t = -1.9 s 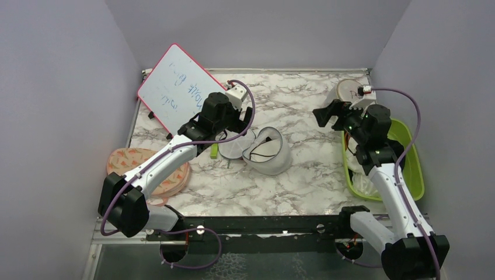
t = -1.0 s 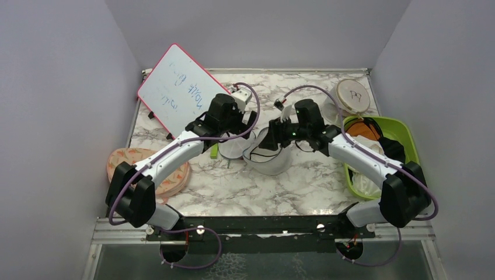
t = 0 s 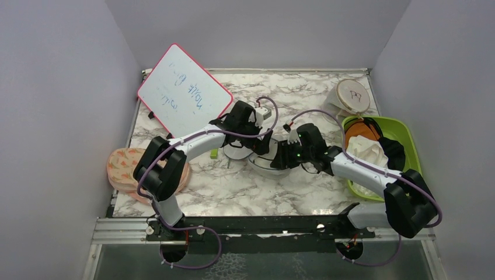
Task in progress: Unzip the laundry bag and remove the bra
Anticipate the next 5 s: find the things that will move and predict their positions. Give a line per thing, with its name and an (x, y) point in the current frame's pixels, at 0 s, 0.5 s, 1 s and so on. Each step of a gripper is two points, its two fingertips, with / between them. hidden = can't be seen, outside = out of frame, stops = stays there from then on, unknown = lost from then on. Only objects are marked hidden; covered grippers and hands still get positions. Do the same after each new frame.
white mesh laundry bag with grey trim: (261, 154) (262, 154) (266, 154) (270, 155) (273, 157) stops
white bra with black straps: (267, 156) (268, 156) (272, 156) (275, 157) (279, 159) (281, 158) stops
thin grey pen: (230, 154) (232, 155) (236, 156) (240, 158) (242, 159) (243, 160) (245, 162) stops
robot's left gripper: (253, 140)/(269, 151) (255, 140)/(269, 153) (257, 144)/(260, 146) (268, 142)/(269, 143) (271, 145)/(272, 146) stops
robot's right gripper: (271, 165)/(277, 163) (272, 163)/(279, 161) (278, 173)/(285, 171) (273, 158)/(282, 156) (272, 148)/(284, 152) (271, 147)/(285, 153) (271, 147)/(284, 152) (279, 147)/(279, 147) (284, 142)/(285, 143) (278, 148)/(285, 148) (274, 153)/(288, 153)

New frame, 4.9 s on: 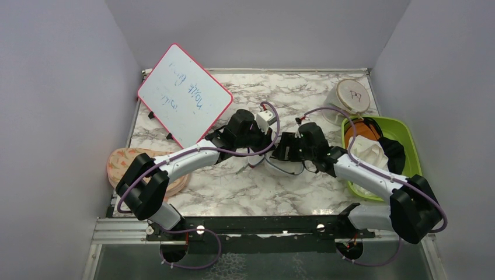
white bra with black straps: (283, 158) (283, 159) (282, 156) (282, 156) (282, 156) (283, 158) (284, 152) (285, 142) (309, 132) (319, 129) (325, 133)
robot's left gripper: (275, 146)/(276, 147) (276, 147)/(277, 149) (275, 149)/(276, 150) (276, 150)/(277, 151) (274, 147)/(275, 148) (271, 145)/(272, 146) (270, 146)/(272, 147) (270, 146)/(271, 147) (272, 131)/(273, 132) (266, 132)/(274, 138) (253, 120)/(268, 132)
robot's right gripper: (274, 153)/(288, 153) (277, 145)/(290, 152) (274, 146)/(288, 158) (275, 146)/(281, 152) (279, 143)/(280, 143) (277, 145)/(278, 145) (279, 139)/(280, 139) (283, 123)/(283, 123) (316, 108)/(317, 108) (322, 111)/(323, 111) (327, 109)/(328, 110)

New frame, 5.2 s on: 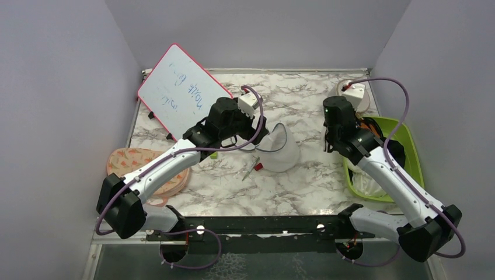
white mesh laundry bag with grey trim: (273, 148) (273, 148) (273, 148) (273, 148) (273, 148) (273, 148) (273, 148) (273, 148) (274, 147) (278, 144) (283, 139)
white bra with black straps: (332, 135) (363, 148) (376, 154) (384, 152) (382, 155) (381, 158) (383, 157) stops
robot's right gripper: (338, 112)/(339, 113) (376, 130)/(377, 131) (397, 148)/(397, 149) (410, 144)/(411, 145) (400, 157)/(400, 158) (390, 156)/(392, 159) (395, 124)/(408, 144) (349, 105)/(366, 118) (280, 131)/(297, 132) (286, 141)/(298, 140) (300, 124)/(304, 123)

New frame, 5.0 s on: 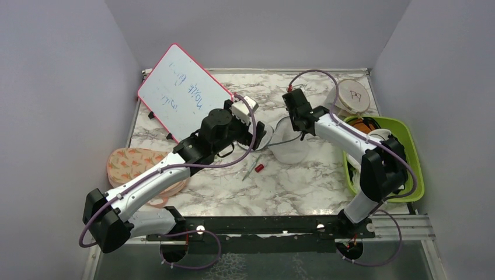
robot's left gripper: (245, 116)/(265, 131) (217, 108)/(241, 117) (201, 103)/(228, 109) (200, 102)/(227, 107) (201, 102)/(228, 107) (203, 103)/(230, 109) (205, 103)/(232, 110) (206, 104)/(232, 110) (206, 104)/(232, 110) (206, 104)/(233, 110) (211, 105)/(237, 112)
robot's right gripper: (300, 124)/(304, 123) (288, 115)/(307, 109) (247, 127)/(261, 120) (235, 146)/(241, 143) (236, 146)/(242, 143) (240, 146)/(245, 143) (241, 144)/(242, 143) (255, 124)/(256, 124) (257, 128)/(258, 128) (280, 133)/(280, 133) (292, 136)/(292, 136)

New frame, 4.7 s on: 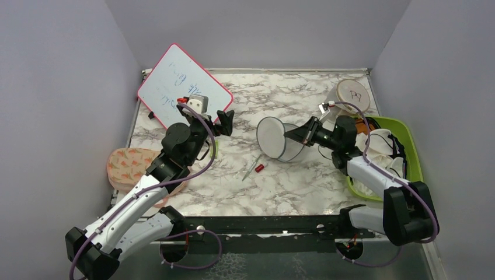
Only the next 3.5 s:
robot's left gripper: (207, 104)/(233, 110) (214, 106)/(239, 114) (243, 117)/(263, 128) (249, 121)/(268, 133) (248, 120)/(267, 132) (242, 115)/(263, 128) (202, 104)/(230, 112) (172, 87)/(205, 93)
robot's right gripper: (285, 134)/(285, 134) (296, 137)/(297, 137) (301, 141)/(302, 142) (302, 143)/(303, 144) (302, 137)/(306, 138) (304, 122)/(321, 121) (335, 122)/(362, 113) (355, 111)/(385, 108)

